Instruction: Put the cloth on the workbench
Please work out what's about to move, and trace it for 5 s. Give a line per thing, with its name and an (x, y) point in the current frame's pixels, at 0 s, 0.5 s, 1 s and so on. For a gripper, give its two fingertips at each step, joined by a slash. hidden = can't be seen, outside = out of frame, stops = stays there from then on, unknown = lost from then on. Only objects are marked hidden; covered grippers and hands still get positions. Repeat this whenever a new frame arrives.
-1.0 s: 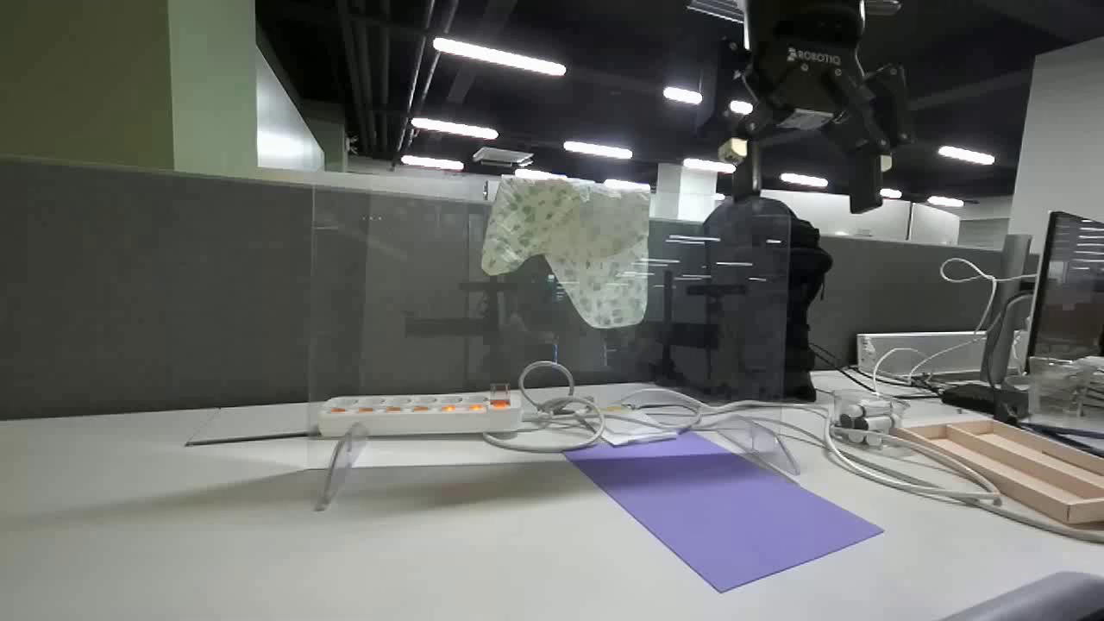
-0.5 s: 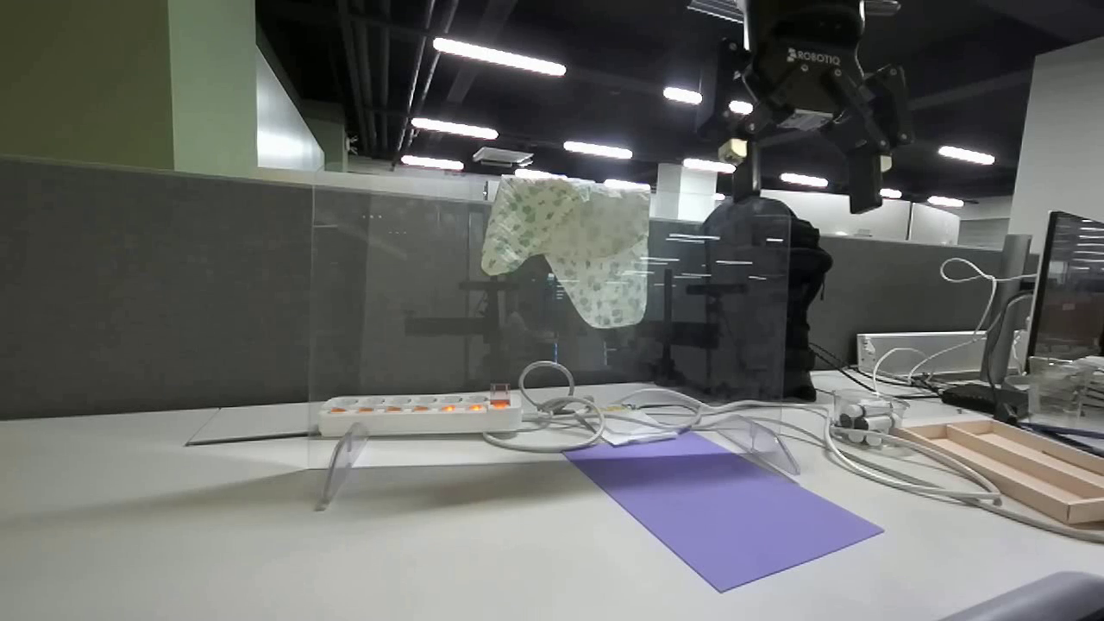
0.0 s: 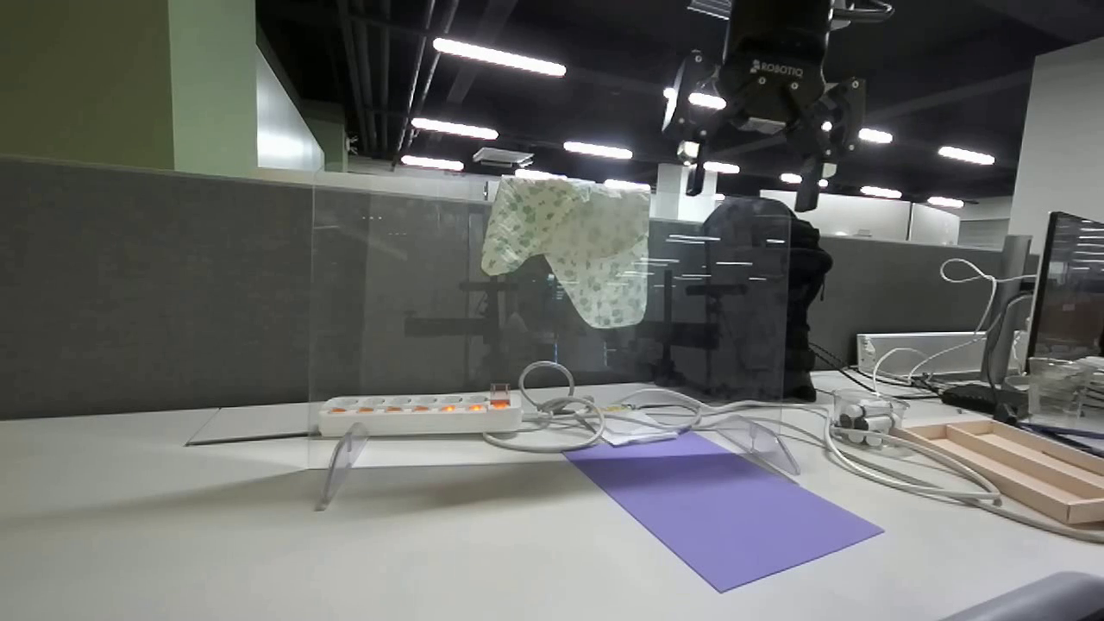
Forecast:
green patterned cloth: (574, 242) (574, 242) (574, 242) (574, 242) (574, 242) (574, 242) (574, 242) (572, 242) (575, 303) (582, 395) (588, 488)
black robot gripper: (693, 195)/(806, 210) (662, 183)/(761, 197) (630, 170)/(716, 183) (599, 160)/(673, 171) (582, 172)/(650, 182) (565, 185)/(626, 192) (560, 194)/(595, 200) (562, 201)/(576, 205) (562, 242)/(571, 245) (558, 300)/(570, 302) (555, 357)/(569, 359)

